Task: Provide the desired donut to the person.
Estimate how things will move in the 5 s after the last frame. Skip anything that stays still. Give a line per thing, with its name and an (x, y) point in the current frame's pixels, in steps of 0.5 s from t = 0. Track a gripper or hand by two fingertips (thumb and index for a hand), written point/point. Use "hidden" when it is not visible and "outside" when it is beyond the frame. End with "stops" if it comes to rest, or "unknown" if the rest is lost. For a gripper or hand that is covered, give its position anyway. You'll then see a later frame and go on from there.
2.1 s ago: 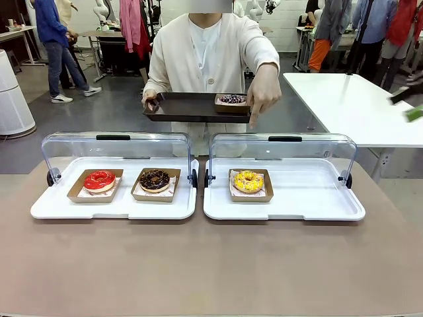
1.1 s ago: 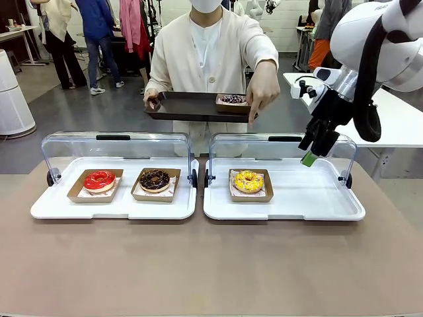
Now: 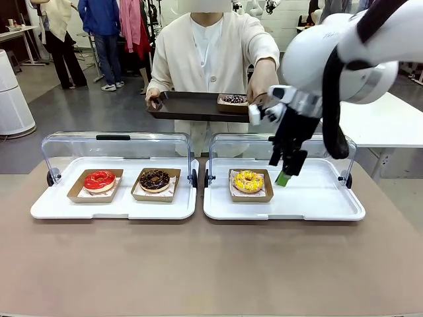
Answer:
hand on the right: (249, 101)/(251, 122) (249, 101)/(252, 122) (249, 103)/(251, 123) (248, 103)/(249, 124) (247, 103)/(248, 125) (247, 103)/(247, 124) (259, 88)/(264, 99) (260, 102)/(260, 113) (258, 103)/(256, 116) (257, 99)/(255, 114) (256, 98)/(255, 113)
robot's right gripper: (274, 165)/(281, 183) (262, 181)/(268, 201) (265, 186)/(269, 205) (265, 184)/(269, 203) (265, 184)/(268, 204) (266, 186)/(269, 206) (267, 187)/(270, 207) (267, 189)/(270, 208) (266, 193)/(267, 205) (266, 198)/(266, 200) (265, 198)/(265, 199)

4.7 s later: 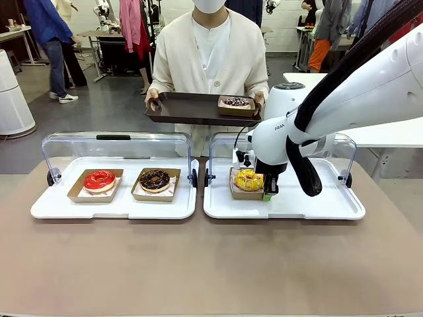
yellow donut in paper box: (250, 183) (244, 182) (236, 166) (228, 146) (221, 129) (220, 121) (219, 114) (219, 114) (219, 114) (211, 109) (183, 112)
dark serving tray: (204, 109) (202, 108) (202, 108) (201, 108) (201, 109) (199, 112) (198, 116) (201, 126) stops
chocolate donut with pale sprinkles in paper box: (237, 106) (236, 105) (235, 105) (234, 105) (234, 106) (235, 108) (237, 111) (244, 120) stops
hand on the left: (157, 96)/(153, 110) (155, 96)/(152, 110) (154, 96)/(152, 110) (154, 96)/(151, 110) (153, 97)/(150, 110) (149, 99)/(146, 114) (145, 102)/(141, 118) (141, 110)/(137, 129) stops
hand on the right: (257, 98)/(255, 114) (256, 97)/(255, 112) (257, 97)/(254, 112) (258, 97)/(254, 112) (259, 97)/(255, 112) (261, 99)/(257, 116) (262, 101)/(260, 119) (268, 108)/(270, 127) (268, 106)/(270, 127) stops
robot's right gripper: (266, 199)/(266, 199) (261, 195)/(261, 196) (254, 190)/(254, 190) (251, 174)/(251, 174) (245, 136)/(245, 137) (244, 125)/(244, 125) (244, 126)/(244, 126) (244, 126)/(244, 126) (244, 126)/(244, 126) (239, 122)/(239, 122) (201, 113)/(201, 113)

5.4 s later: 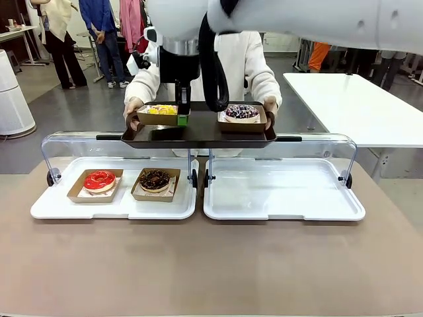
yellow donut in paper box: (161, 114) (164, 115) (169, 118) (171, 118) (169, 118) (170, 115) (174, 111) (186, 105) (228, 98) (267, 92) (294, 91)
dark serving tray: (199, 124) (197, 124) (196, 124) (195, 123) (193, 123) (194, 121) (198, 116) (208, 111) (245, 101) (280, 93) (303, 91)
chocolate donut with pale sprinkles in paper box: (242, 118) (240, 118) (238, 118) (237, 117) (235, 116) (236, 114) (238, 110) (245, 104) (271, 93) (295, 83) (303, 81)
hand on the left: (137, 108)/(135, 128) (137, 107)/(133, 127) (136, 107)/(133, 128) (135, 107)/(132, 127) (133, 107)/(130, 127) (134, 105)/(131, 125) (138, 102)/(135, 120) (151, 98)/(149, 115) (197, 95)/(201, 110) (243, 92)/(250, 106) (286, 95)/(290, 105)
hand on the right: (268, 103)/(268, 126) (266, 103)/(265, 126) (264, 103)/(264, 127) (263, 102)/(262, 125) (261, 102)/(260, 125) (260, 101)/(260, 122) (260, 99)/(261, 118) (264, 95)/(267, 111) (283, 82)/(288, 94) (298, 72)/(305, 80) (297, 70)/(304, 76)
robot's right gripper: (183, 124)/(183, 124) (183, 125)/(183, 126) (188, 116)/(189, 130) (188, 112)/(188, 126) (188, 108)/(188, 126) (198, 100)/(199, 118) (276, 94)/(286, 115) (312, 119)/(323, 143) stops

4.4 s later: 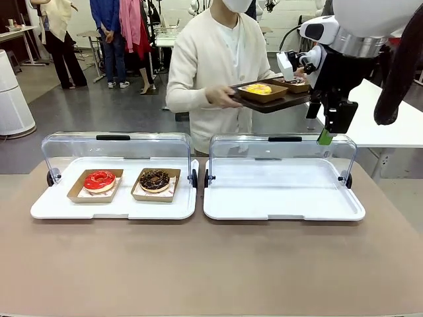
yellow donut in paper box: (262, 92) (289, 91) (315, 92) (337, 98) (353, 107) (361, 112) (367, 117) stops
dark serving tray: (275, 94) (298, 91) (321, 90) (339, 95) (351, 104) (358, 109) (364, 114) stops
chocolate donut with pale sprinkles in paper box: (293, 84) (302, 82) (311, 81) (324, 86) (336, 94) (342, 99) (347, 104) stops
hand on the left: (234, 92)/(242, 106) (277, 94)/(282, 105) (318, 98)/(321, 105) (347, 105)/(350, 112) (365, 116)/(365, 123) (374, 121)/(373, 129) (381, 125)/(381, 133) (381, 126)/(378, 135) stops
hand on the right: (299, 73)/(305, 81) (297, 71)/(304, 77) (298, 71)/(305, 74) (310, 78)/(317, 79) (322, 87)/(330, 87) (329, 91)/(338, 92) (334, 95)/(343, 96) stops
robot's right gripper: (311, 119)/(322, 143) (311, 119)/(322, 143) (311, 119)/(322, 143) (357, 123)/(373, 144) (420, 97)/outside outside outside stops

